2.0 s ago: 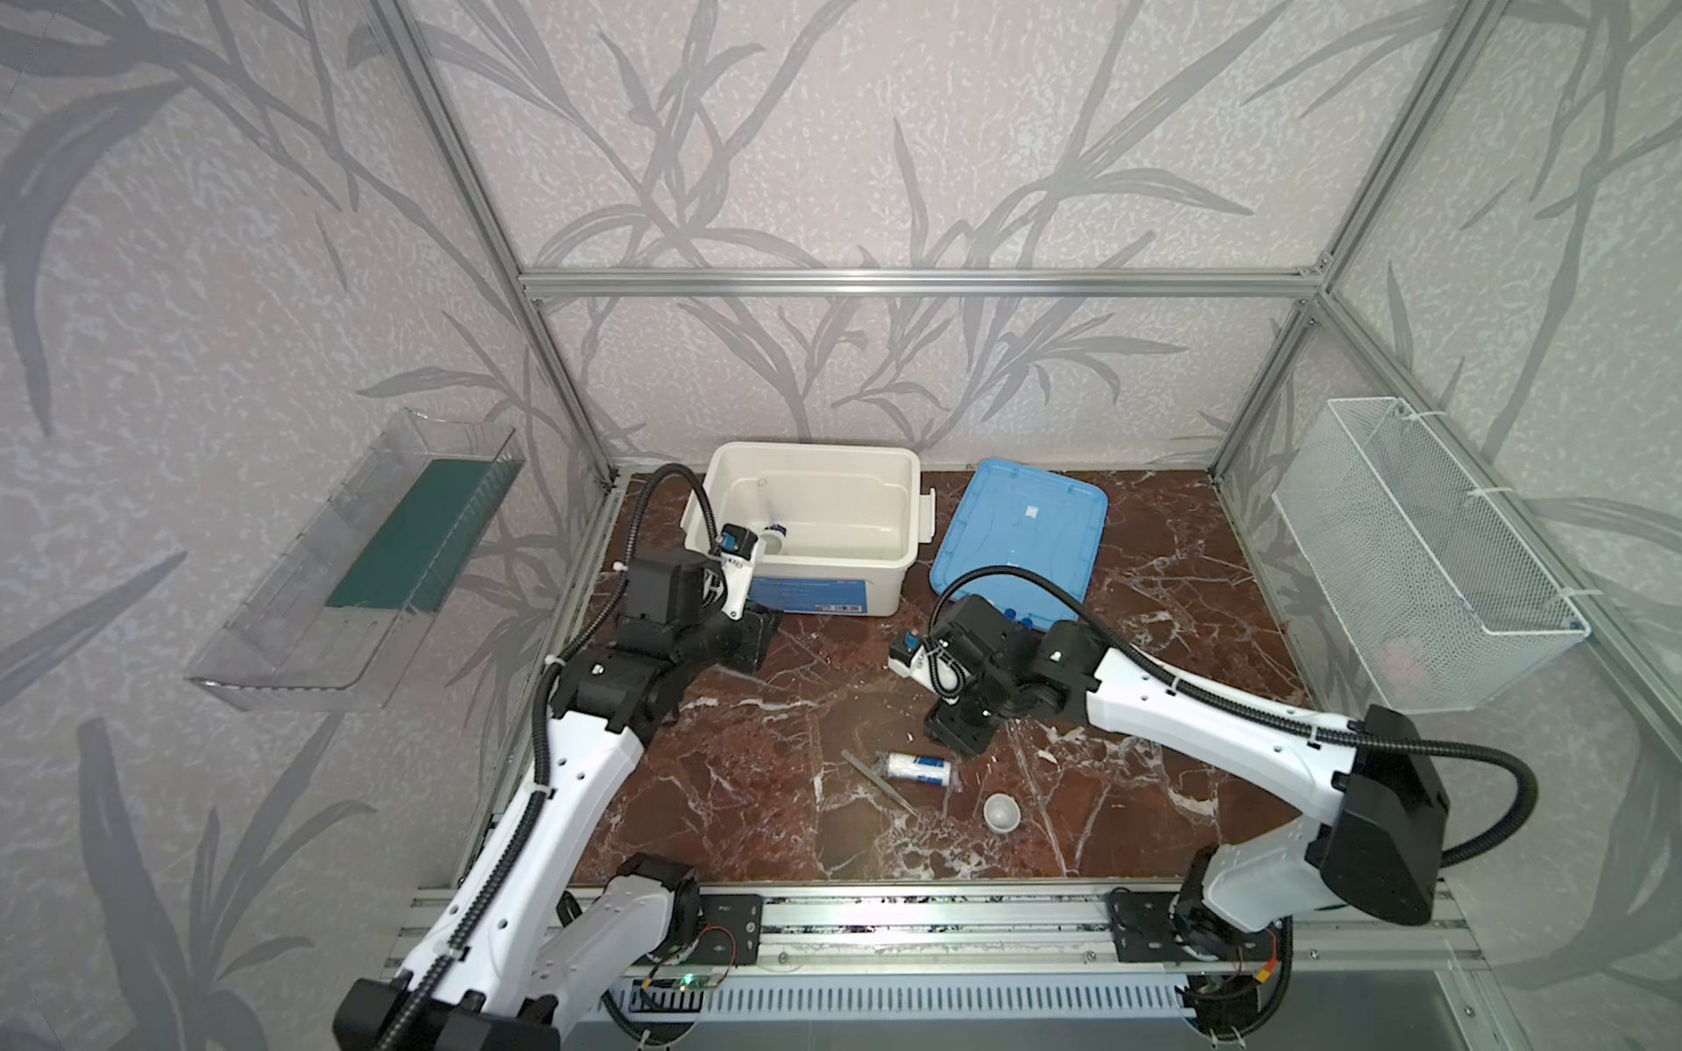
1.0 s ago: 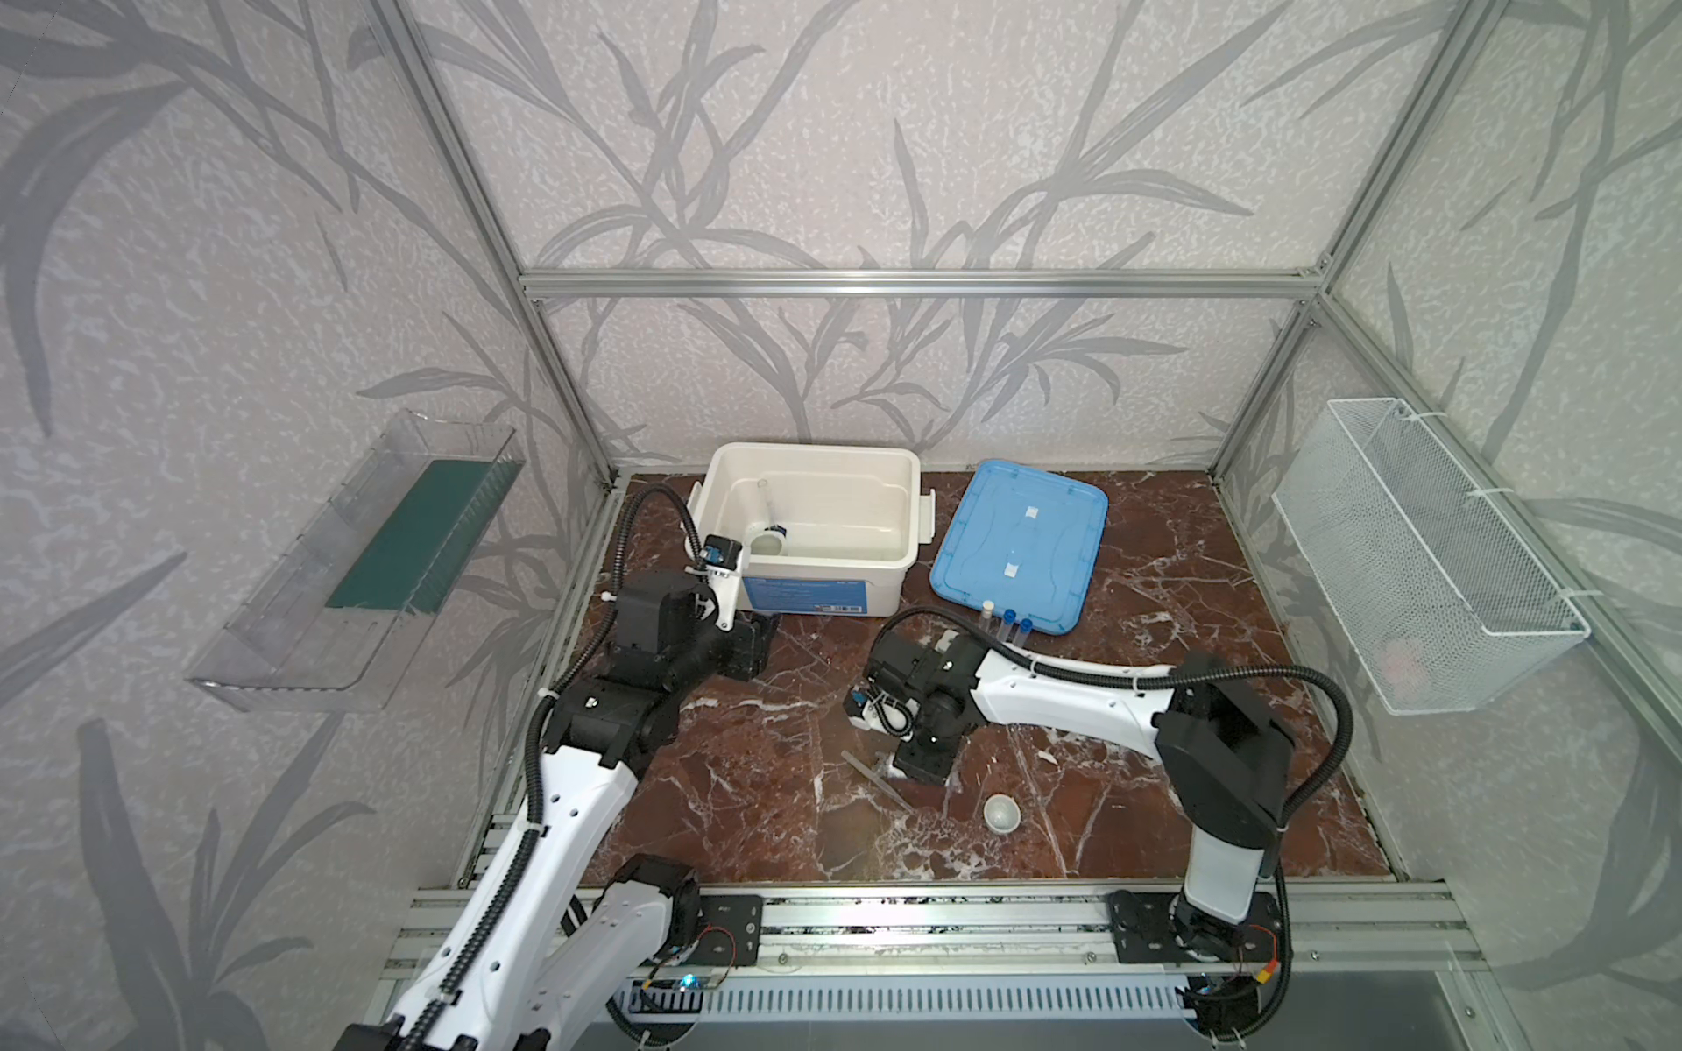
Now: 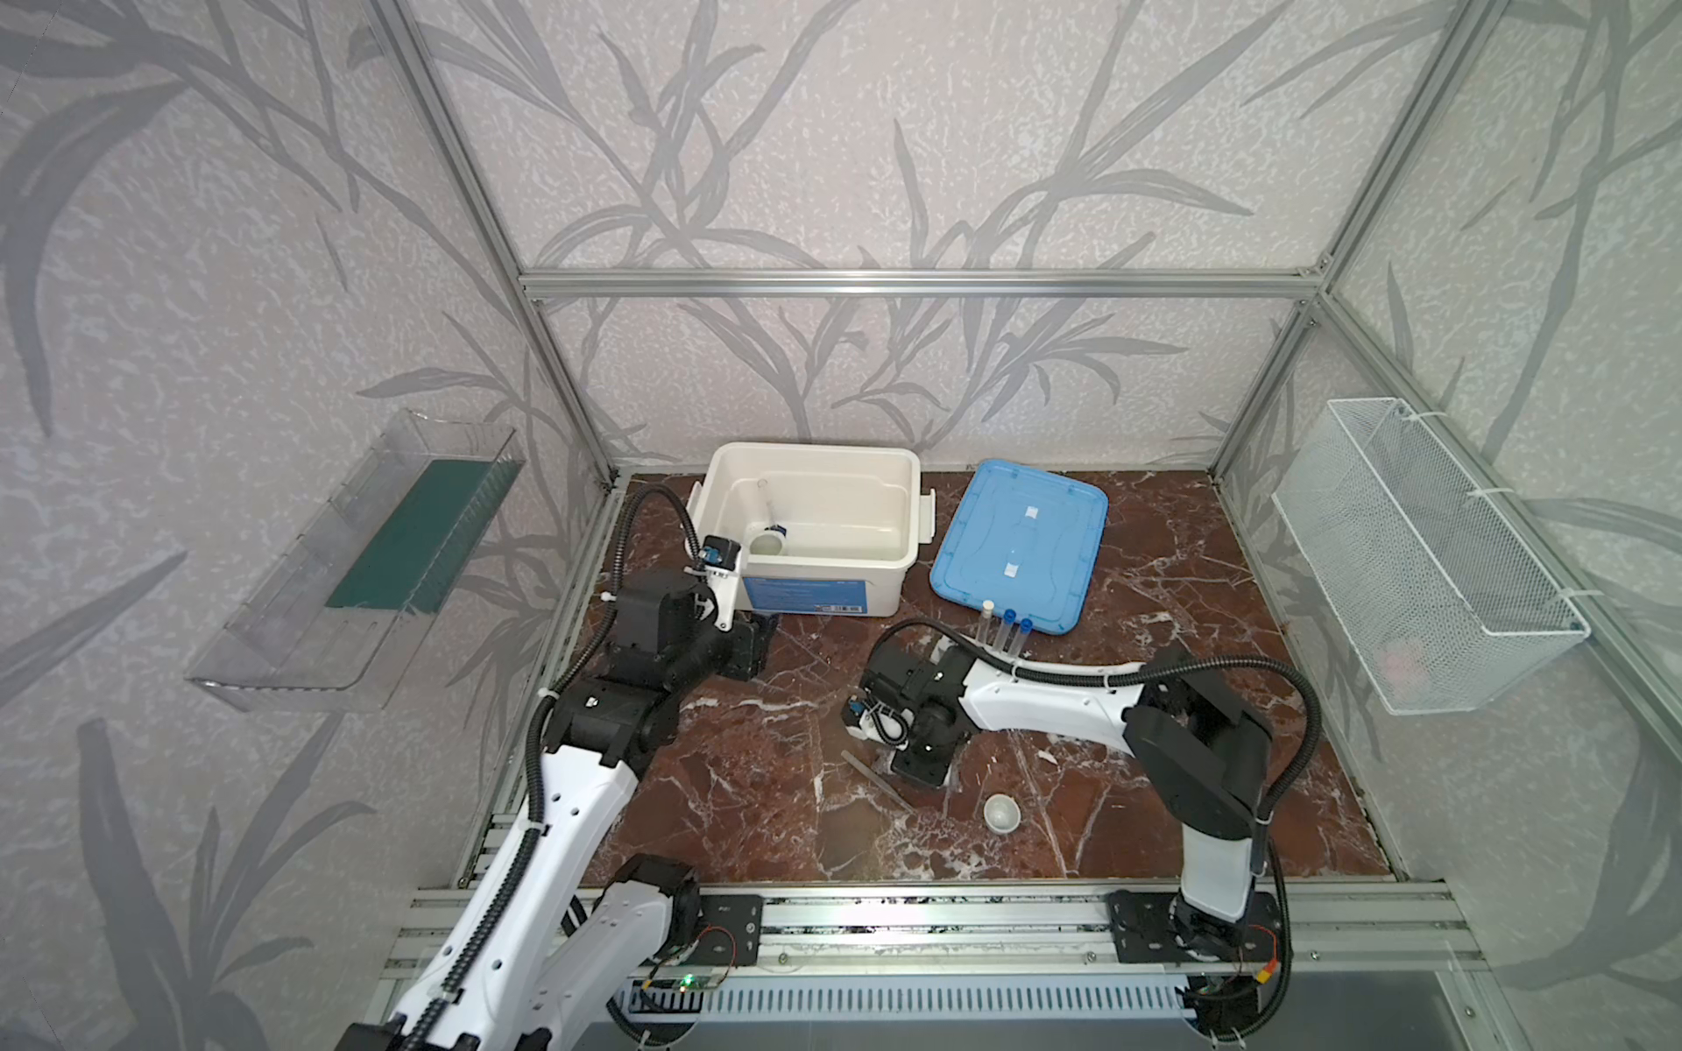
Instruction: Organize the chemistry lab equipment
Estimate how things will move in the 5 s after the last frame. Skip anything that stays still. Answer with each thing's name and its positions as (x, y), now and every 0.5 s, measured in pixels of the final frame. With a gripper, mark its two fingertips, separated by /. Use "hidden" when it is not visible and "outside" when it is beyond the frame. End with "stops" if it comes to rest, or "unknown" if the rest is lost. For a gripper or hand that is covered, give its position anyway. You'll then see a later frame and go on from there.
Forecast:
small white bottle with blue label: (917, 767) (908, 745) (898, 720) (892, 613) (875, 506) (874, 517) hidden hidden hidden hidden hidden
robot's right gripper: (910, 786)/(919, 762) (911, 781)/(917, 766) (901, 757)/(908, 742) (879, 640)/(891, 627) (852, 508)/(867, 503) (858, 498)/(872, 499) (848, 509)/(860, 511) (844, 520)/(855, 521) (845, 531)/(855, 532) stops

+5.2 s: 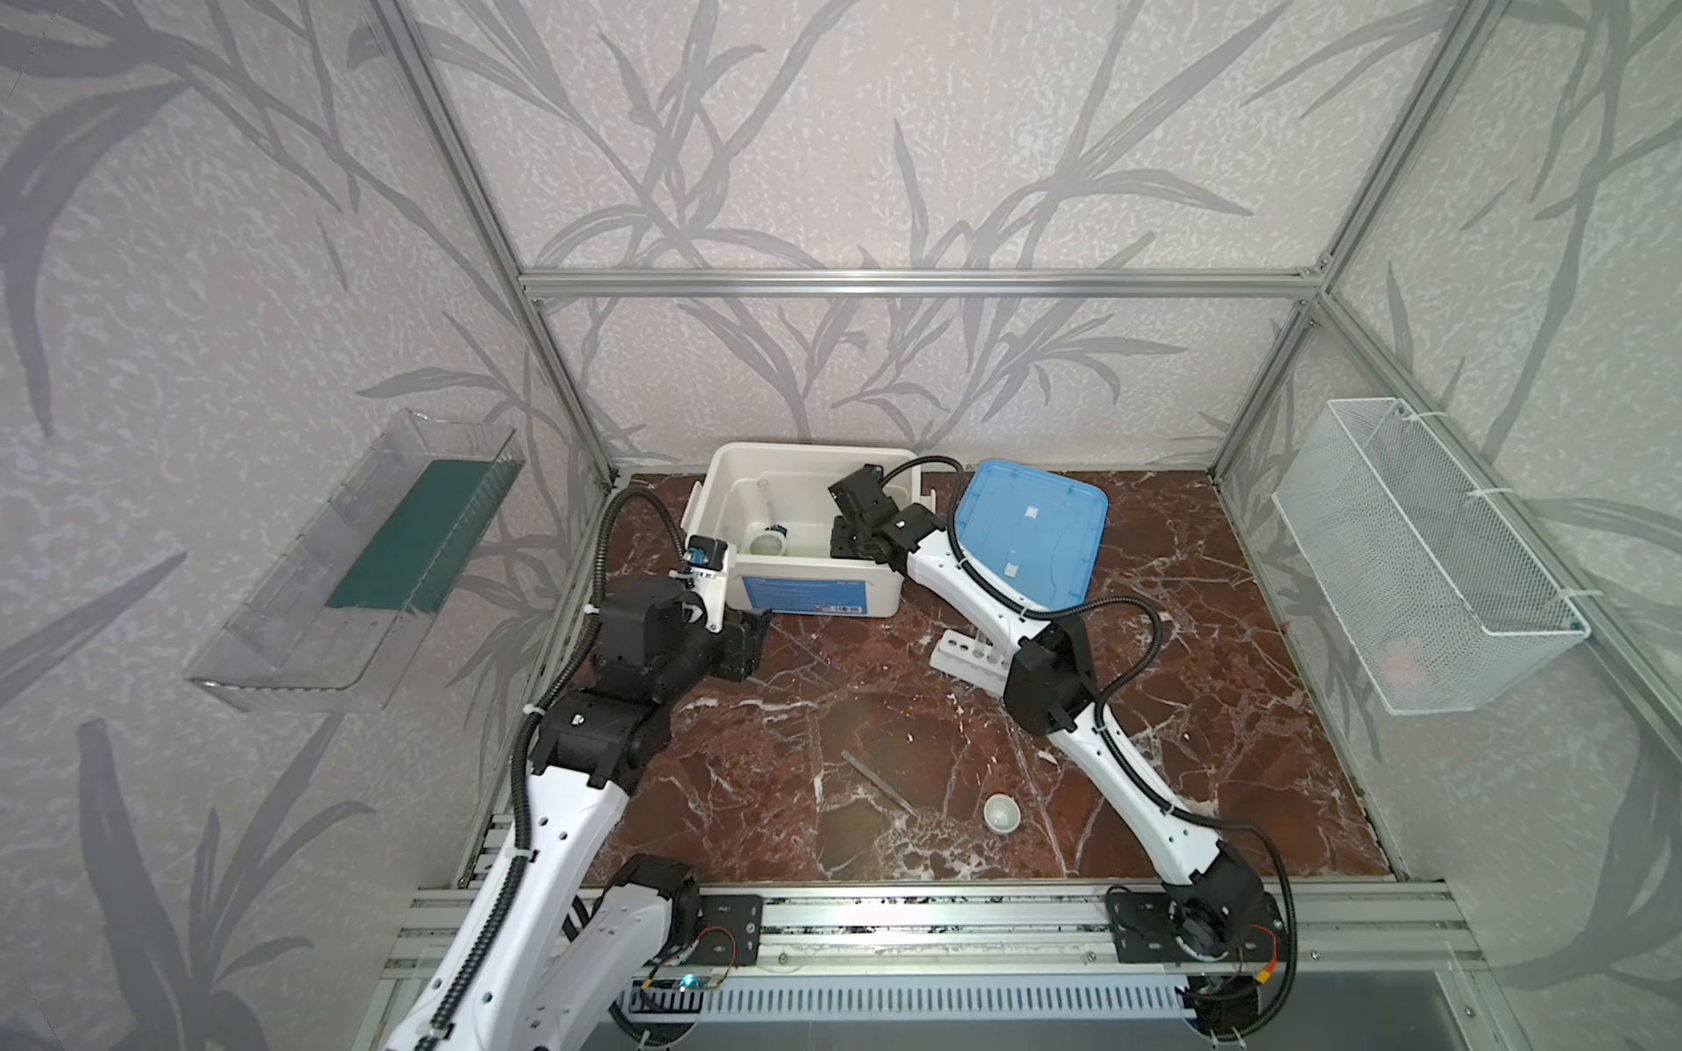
robot's left gripper: (729, 601)/(771, 612) (729, 601)/(770, 612) (739, 604)/(780, 616) (784, 624)/(819, 648) (840, 688)/(861, 728) (873, 746)/(880, 791) (889, 763)/(889, 805) (896, 768)/(892, 809) (889, 772)/(885, 808) (890, 782)/(886, 807) (896, 786)/(894, 798)
robot's right gripper: (838, 539)/(861, 541) (833, 526)/(864, 527) (835, 465)/(869, 463) (876, 469)/(912, 456) (966, 547)/(1000, 531) (1004, 611)/(1037, 595) (1018, 618)/(1049, 604) (1023, 613)/(1052, 601) stops

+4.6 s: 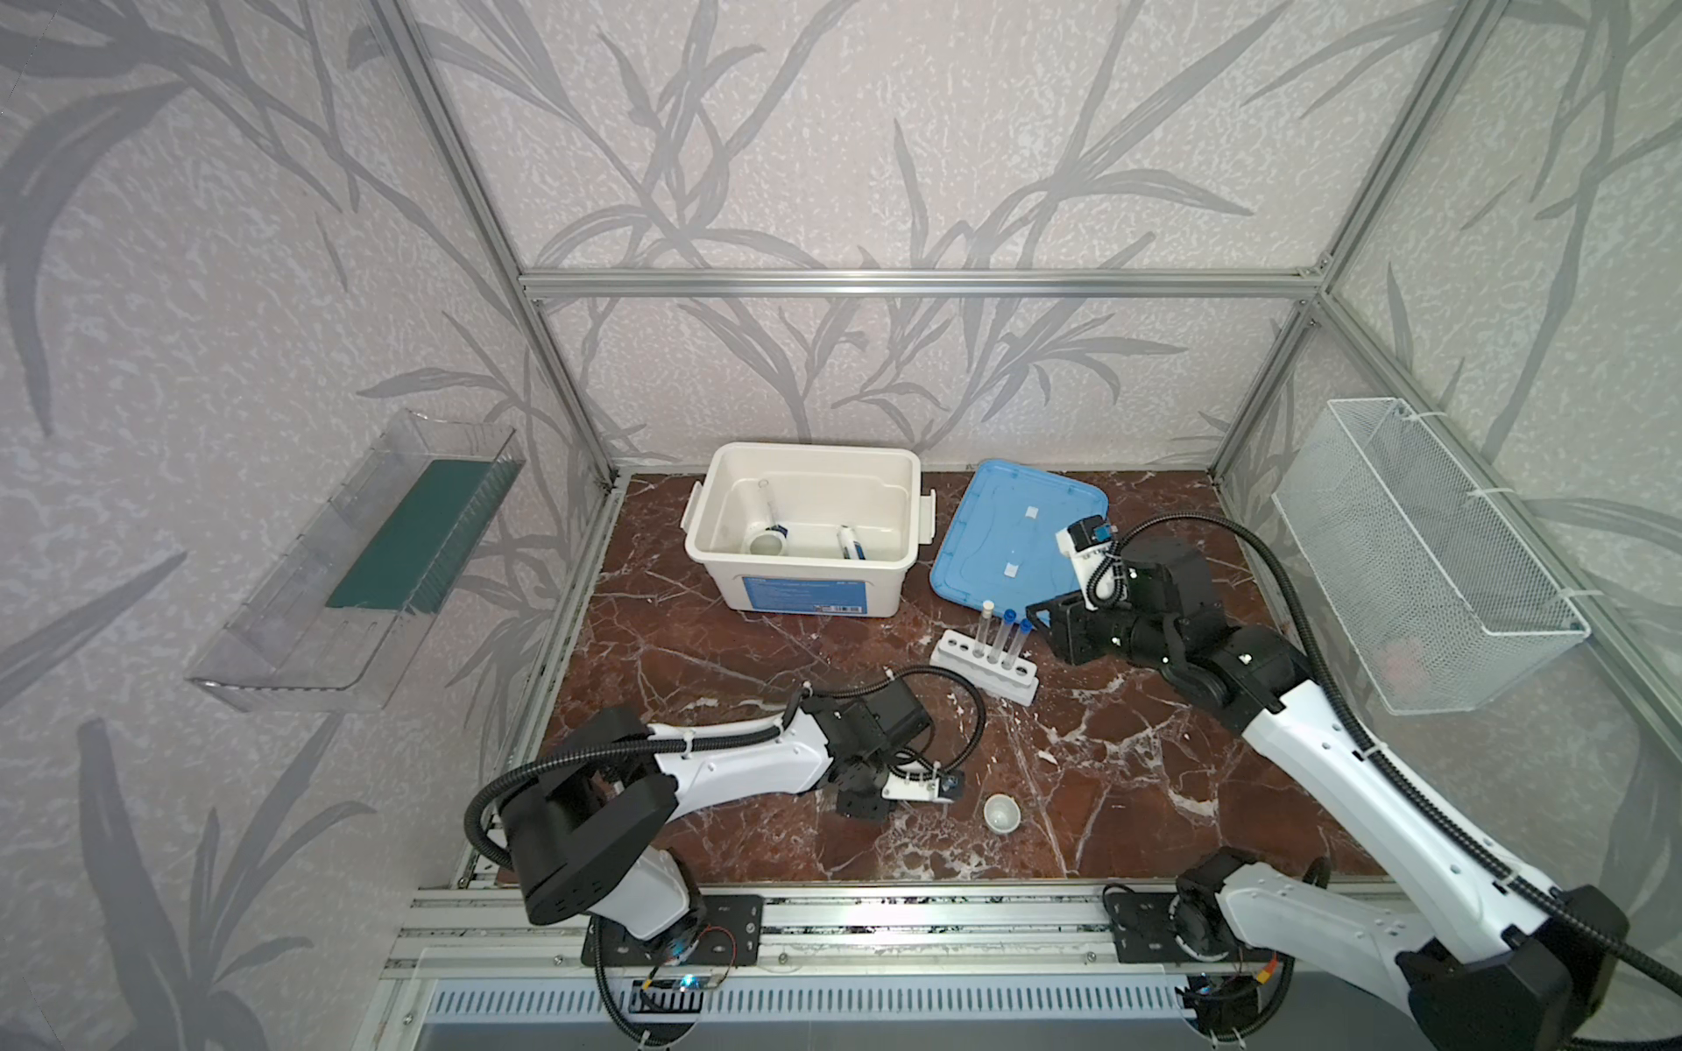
robot's left gripper: (893, 782)/(890, 803) (897, 788)/(895, 798) (896, 790)/(895, 797) (899, 778)/(899, 783) (901, 708)/(902, 714) (872, 597)/(876, 604) (853, 505)/(862, 512) (816, 478)/(825, 481) (860, 614)/(874, 628) (906, 674)/(919, 695) (912, 665)/(925, 691)

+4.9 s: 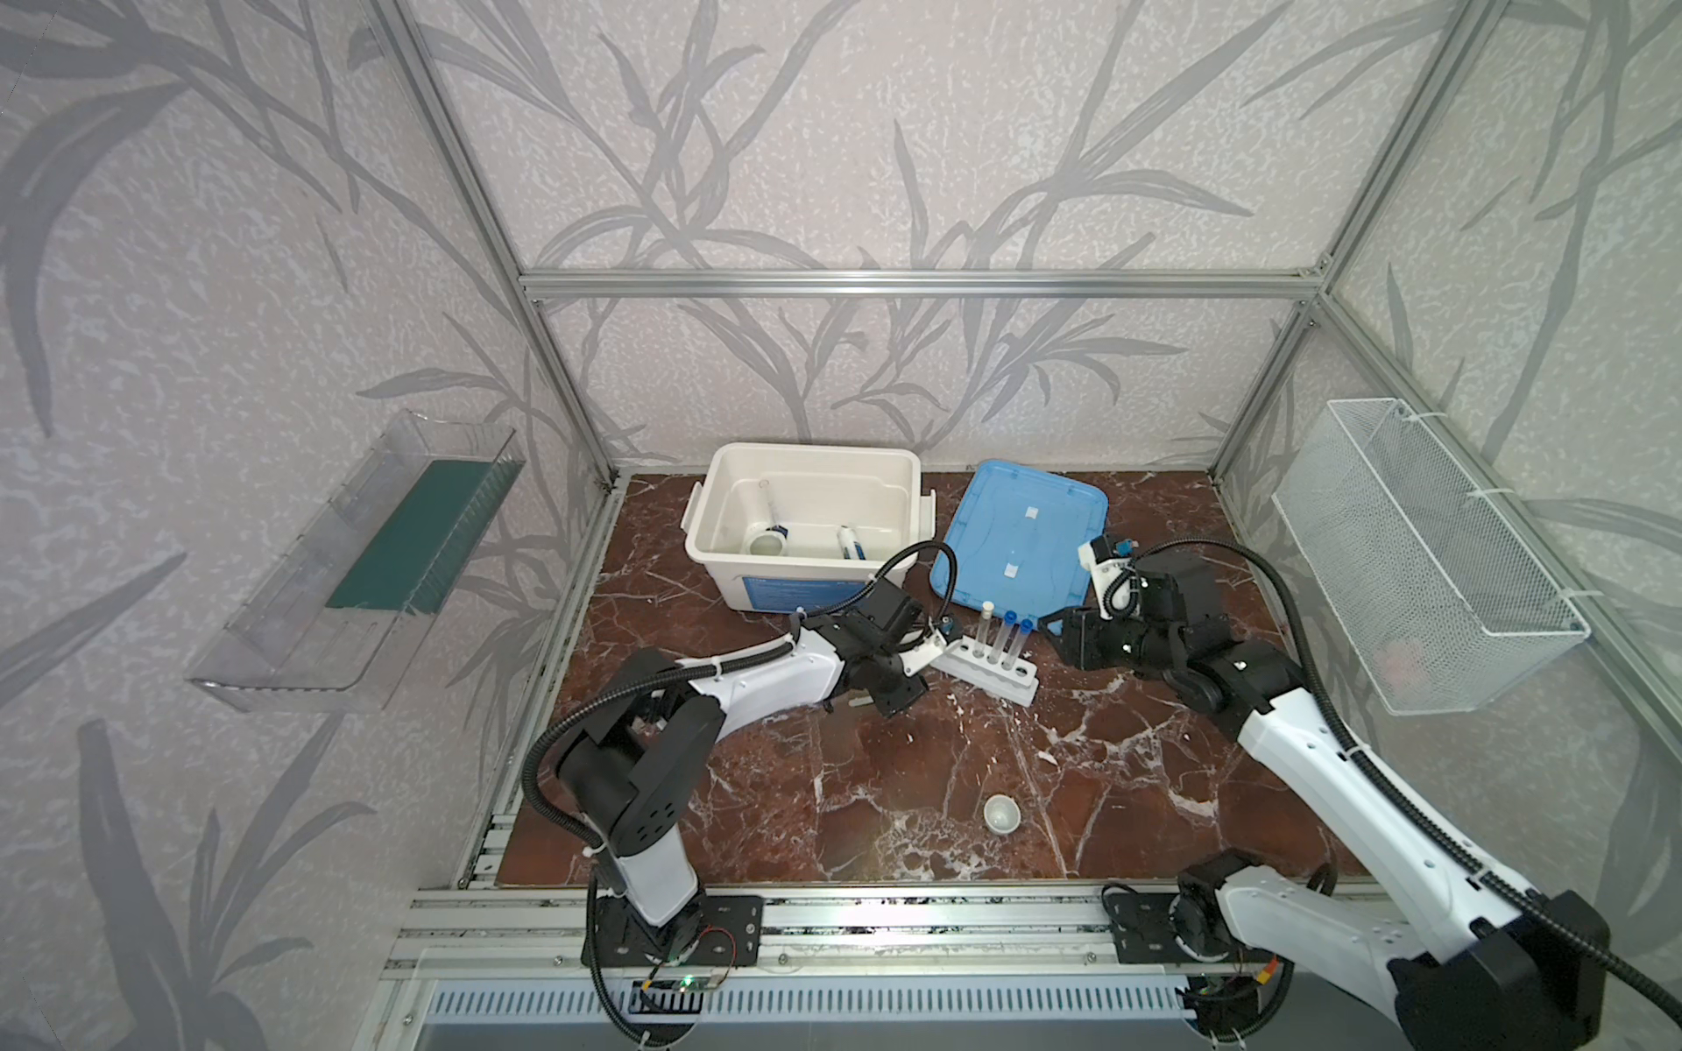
clear glass tube: (891, 694) (891, 694) (891, 694) (891, 694) (889, 692) (870, 668) (830, 609) (789, 535) (773, 503) (779, 514) (786, 528)
robot's left gripper: (910, 670)/(923, 695) (910, 675)/(921, 702) (912, 679)/(920, 703) (913, 690)/(915, 697) (913, 694)/(914, 696) (908, 663)/(909, 665) (855, 557)/(857, 560) (808, 466)/(810, 467) (793, 449)/(795, 449) (803, 468)/(804, 469) (804, 495)/(805, 495)

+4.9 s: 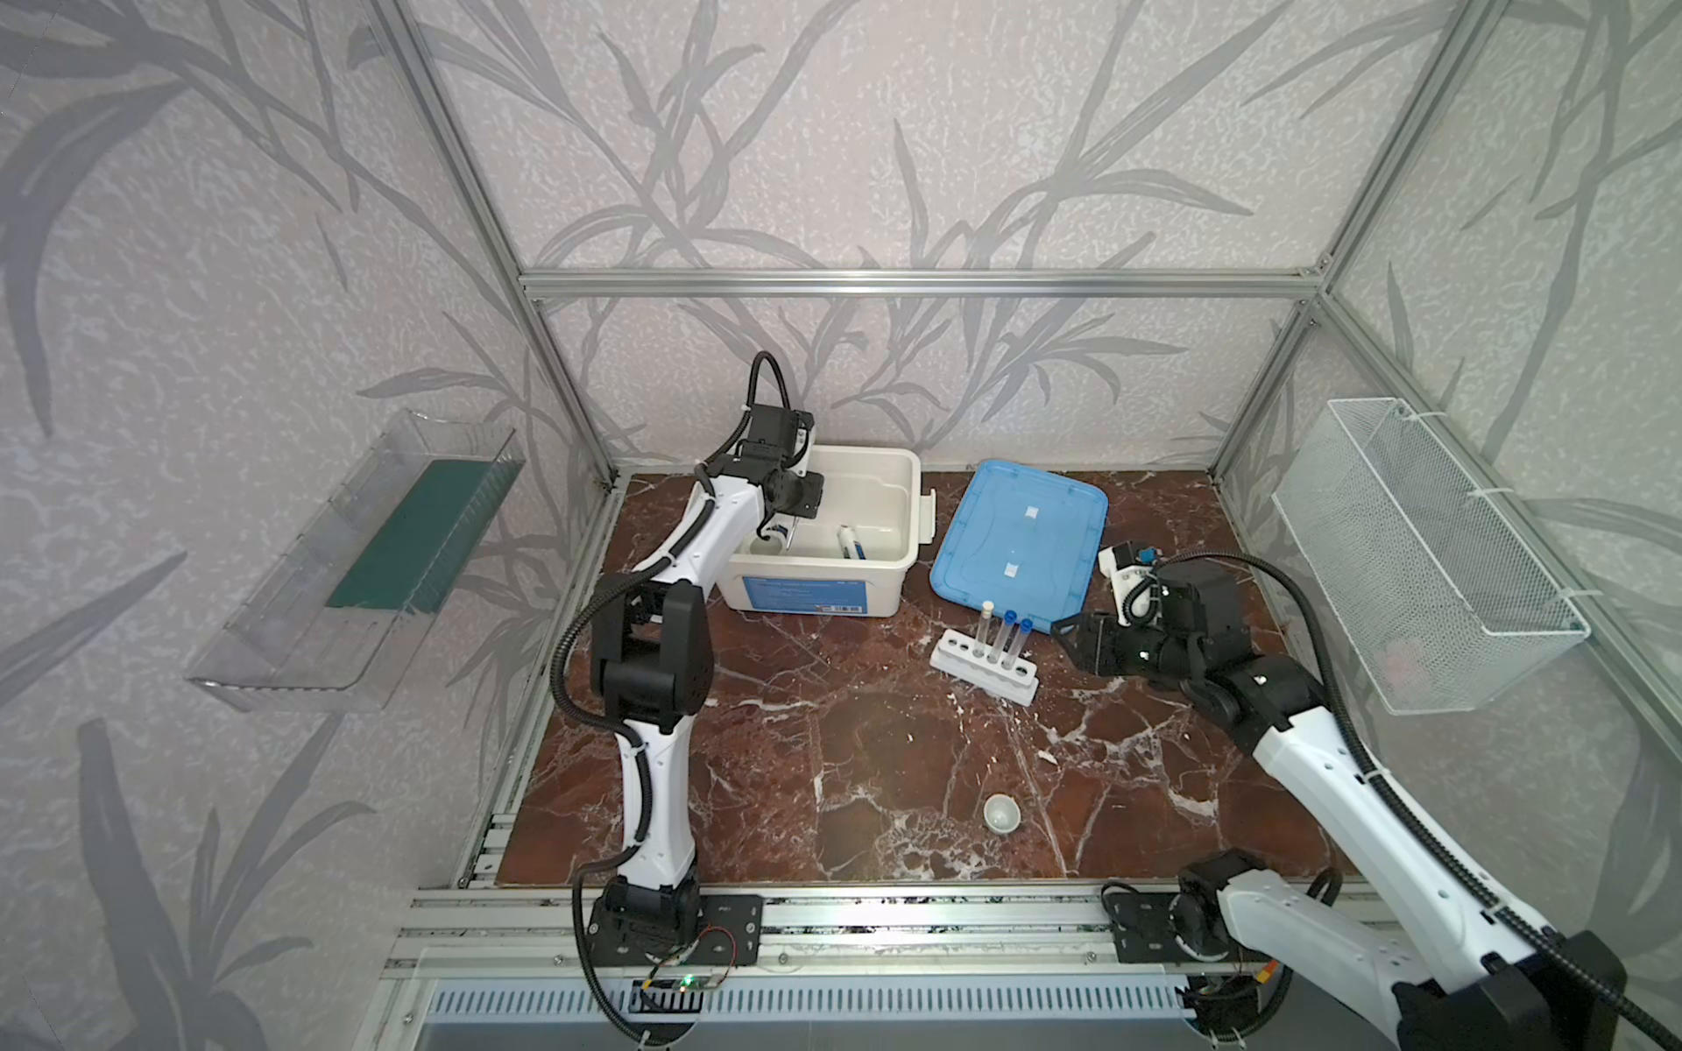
robot's left gripper: (803, 492)/(804, 492) (808, 508)/(809, 509) (809, 531)/(811, 531) (805, 532)/(818, 535) (803, 474)/(831, 481) (784, 471)/(821, 483) (761, 532)/(792, 537) (744, 569)/(778, 575) stops
robot's right gripper: (1053, 627)/(1078, 627) (1053, 627)/(1078, 627) (1053, 627)/(1079, 627) (1055, 626)/(1080, 626) (1060, 633)/(1092, 633) (1072, 679)/(1110, 678) (1030, 771)/(1065, 765) (1007, 790)/(1036, 785) (999, 795)/(1024, 790) (1005, 806)/(1027, 802) (1010, 808)/(1029, 805)

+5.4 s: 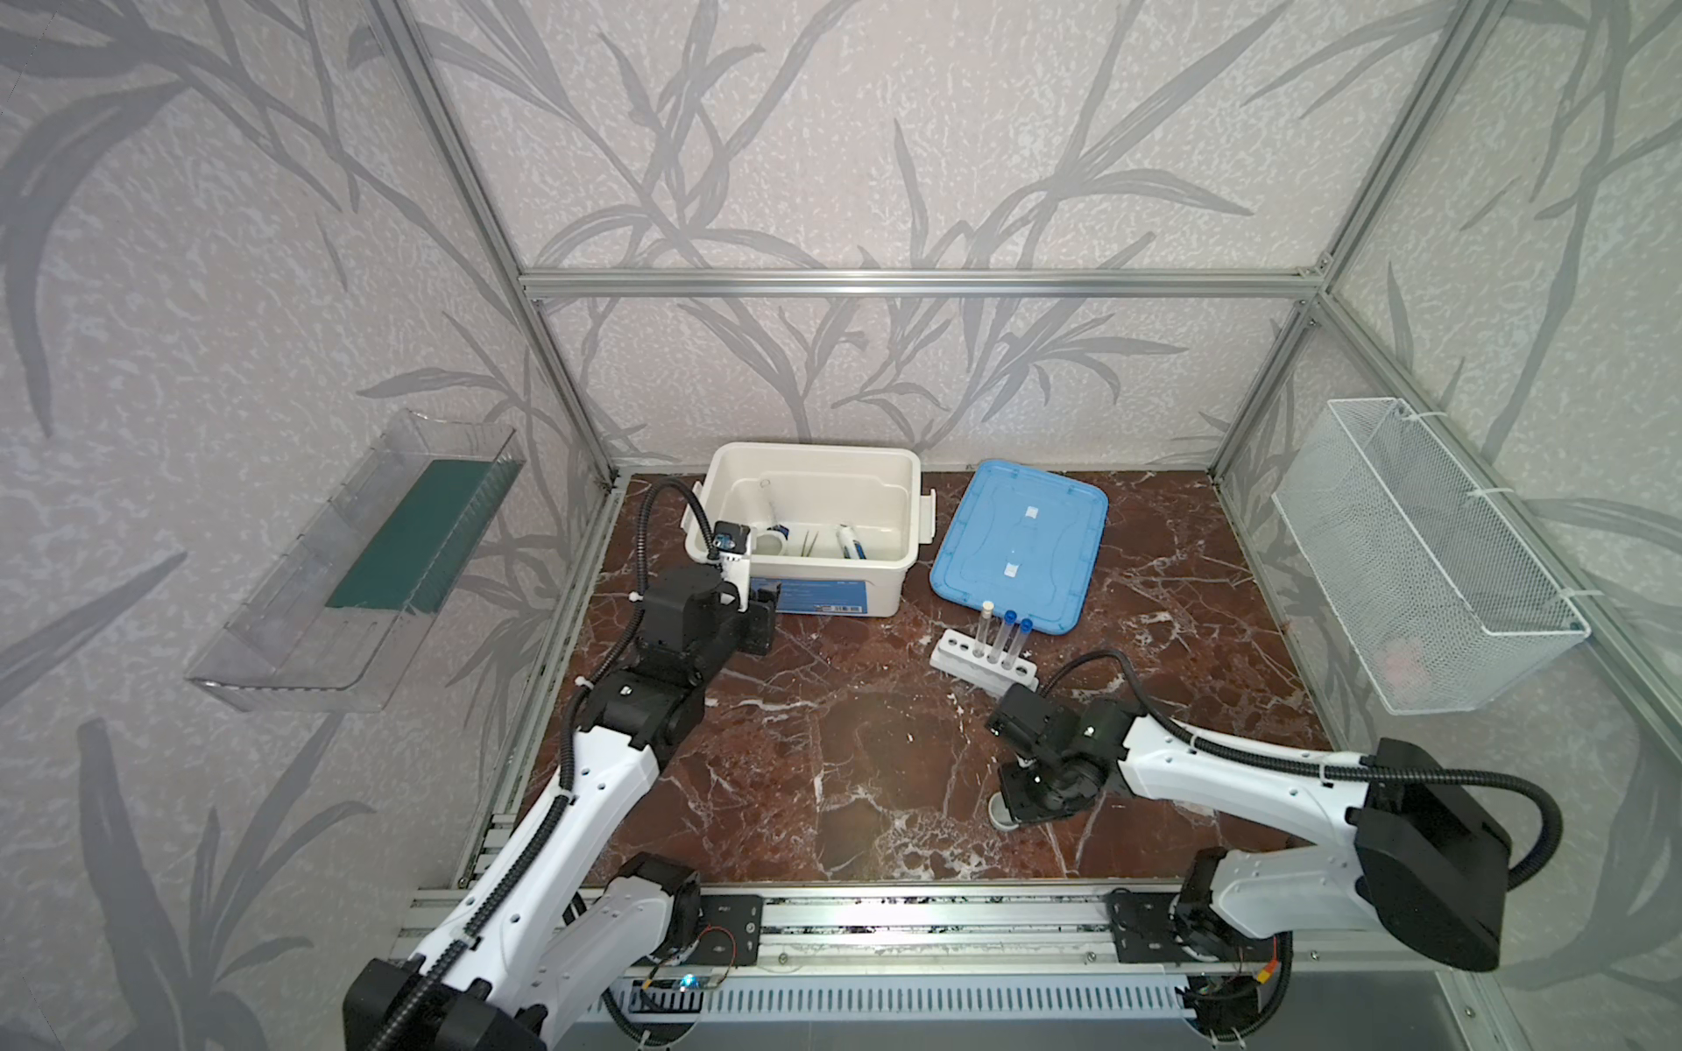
small round white dish: (1007, 812) (1000, 794) (957, 711) (915, 608) (885, 552) (867, 537) (860, 545) (850, 547) (844, 554) hidden hidden
robot's right gripper: (1013, 812)/(1026, 810) (1015, 806)/(1017, 805) (966, 710)/(969, 709) (920, 600)/(923, 599) (879, 529)/(882, 528) (864, 537)/(866, 535) (856, 546)/(858, 545) (847, 541)/(849, 540) (840, 544)/(842, 543) (842, 561)/(844, 560) (841, 565)/(847, 562)

